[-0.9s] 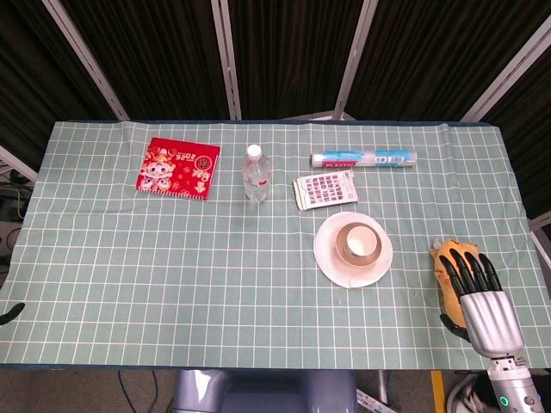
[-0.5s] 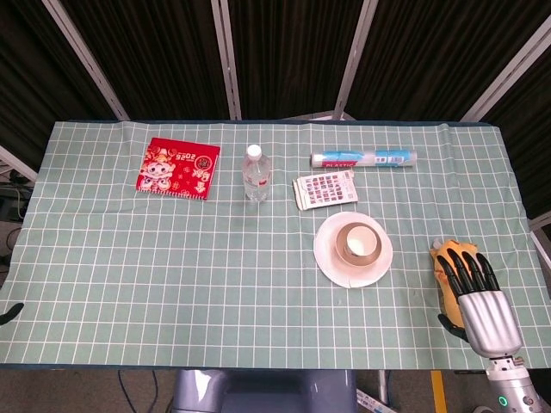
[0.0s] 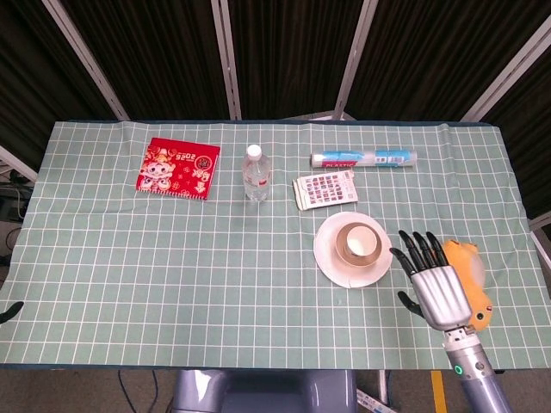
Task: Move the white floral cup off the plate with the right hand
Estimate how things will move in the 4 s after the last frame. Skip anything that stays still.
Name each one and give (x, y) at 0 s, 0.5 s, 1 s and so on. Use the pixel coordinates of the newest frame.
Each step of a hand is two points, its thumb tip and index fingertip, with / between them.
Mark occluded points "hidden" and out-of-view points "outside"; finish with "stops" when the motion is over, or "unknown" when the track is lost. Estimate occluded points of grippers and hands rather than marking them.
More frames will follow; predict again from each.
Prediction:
white floral cup: (361, 242) (361, 242) (361, 242) (361, 242) (358, 242) (338, 251) (304, 291) (305, 297) (311, 304)
right robot hand: (400, 293)/(392, 250) (378, 264)/(375, 244) (371, 260)/(368, 246) (368, 258)/(366, 249) (363, 257)/(362, 252) (344, 265)/(343, 261) (314, 304)/(312, 300) (315, 310)/(313, 305) (322, 318)/(310, 294)

